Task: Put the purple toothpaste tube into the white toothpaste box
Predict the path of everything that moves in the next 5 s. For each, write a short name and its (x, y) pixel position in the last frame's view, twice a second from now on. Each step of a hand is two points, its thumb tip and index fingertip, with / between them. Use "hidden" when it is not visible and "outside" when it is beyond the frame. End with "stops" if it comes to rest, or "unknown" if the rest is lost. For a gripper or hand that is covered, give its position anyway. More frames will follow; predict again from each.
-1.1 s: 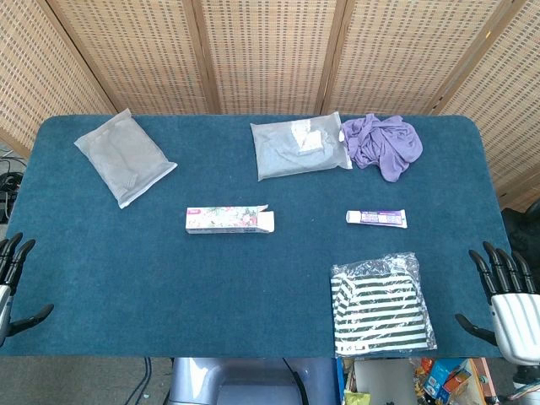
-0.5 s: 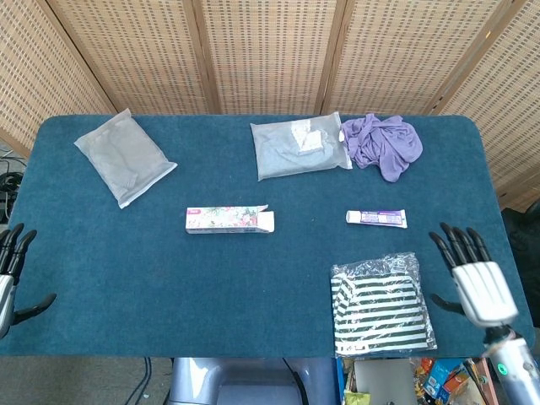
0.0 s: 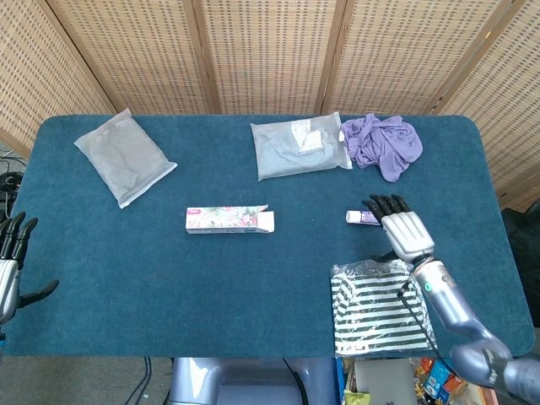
purple toothpaste tube: (376, 218) (376, 218) (376, 218) (378, 218) (379, 217) (384, 218) (395, 223) (399, 223) (400, 220) (380, 212) (364, 203)
white floral toothpaste box: (229, 219) (229, 219) (229, 219) (229, 219) (229, 219) (229, 219) (229, 219) (233, 217) (238, 214) (256, 211) (270, 214)
left robot hand: (58, 281)/(37, 219) (59, 278)/(38, 216) (59, 276)/(38, 214) (59, 274)/(38, 212) (77, 267)/(65, 205) (125, 250)/(131, 191) (180, 240)/(195, 187) (212, 235)/(224, 192) (229, 230)/(233, 200) (246, 230)/(249, 197) (258, 235)/(264, 200)
right robot hand: (372, 258)/(363, 201) (369, 240)/(367, 203) (368, 233)/(369, 207) (373, 229)/(374, 207) (380, 226)/(380, 206) (386, 227)/(387, 208) (397, 232)/(398, 212) (401, 231)/(402, 211) (402, 229)/(403, 208) (384, 222)/(379, 196) (372, 215)/(357, 184)

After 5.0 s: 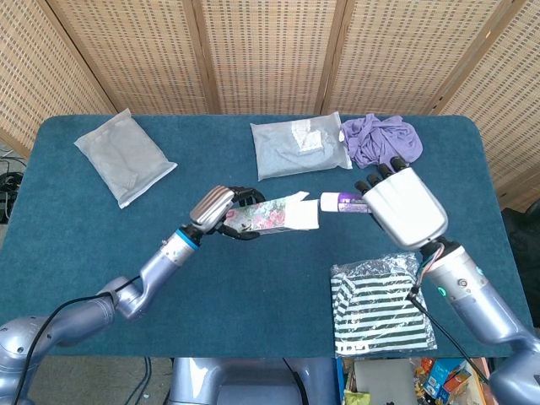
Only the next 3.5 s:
purple toothpaste tube: (364, 203) (348, 208) (332, 210) (321, 209) hidden hidden hidden hidden
white floral toothpaste box: (270, 214) (278, 213) (280, 211) (283, 213) (282, 213) (251, 219) (235, 229) (235, 240)
left robot hand: (258, 235)/(264, 200) (268, 233)/(273, 198) (269, 231)/(274, 196) (273, 234)/(278, 198) (273, 233)/(278, 197) (237, 235)/(245, 202) (218, 244)/(228, 213) (219, 246)/(235, 198)
right robot hand: (372, 215)/(357, 184) (348, 219)/(335, 193) (323, 219)/(311, 200) (309, 219)/(297, 196) (300, 211)/(277, 156) (405, 175)/(375, 109) (430, 223)/(420, 164) (432, 232)/(424, 173)

